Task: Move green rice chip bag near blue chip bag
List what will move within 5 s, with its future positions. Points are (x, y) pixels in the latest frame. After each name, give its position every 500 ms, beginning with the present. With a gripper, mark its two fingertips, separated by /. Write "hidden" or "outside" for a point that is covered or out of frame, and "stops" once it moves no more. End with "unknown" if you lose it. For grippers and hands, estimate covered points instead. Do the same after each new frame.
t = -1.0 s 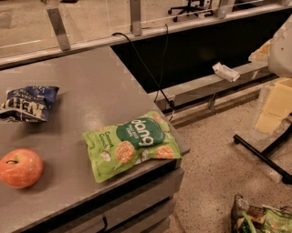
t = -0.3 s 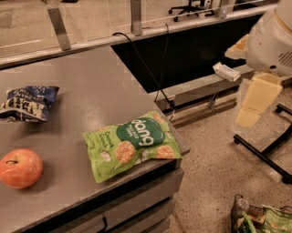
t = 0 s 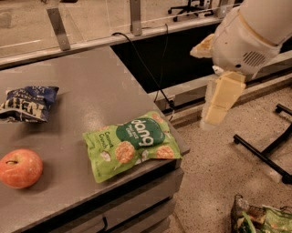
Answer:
green rice chip bag: (131, 145) (131, 145) (131, 145) (130, 145) (128, 144) (127, 143) (125, 142) (128, 136) (138, 122) (145, 107) (146, 98)
robot gripper: (206, 127)/(191, 53) (169, 141)/(151, 74) (158, 152)/(139, 92) (152, 156)/(136, 103) (144, 153)/(136, 115) (142, 149)/(135, 118) (141, 146)/(135, 122) (144, 139)/(138, 117) (152, 122)/(148, 106) (155, 105)/(151, 92) (152, 92)/(149, 83)

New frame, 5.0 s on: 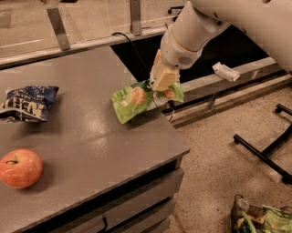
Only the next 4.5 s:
green rice chip bag: (146, 98) (139, 88) (137, 83) (135, 80) (129, 74) (125, 70) (121, 68) (112, 68) (96, 71) (86, 75)
robot gripper: (152, 92)/(149, 83) (146, 81)/(142, 72) (142, 76)/(139, 68) (139, 72)/(136, 64) (132, 66)/(129, 58) (128, 62)/(126, 55) (124, 60)/(121, 53) (115, 60)/(113, 53) (100, 62)/(97, 56) (90, 65)/(87, 59)

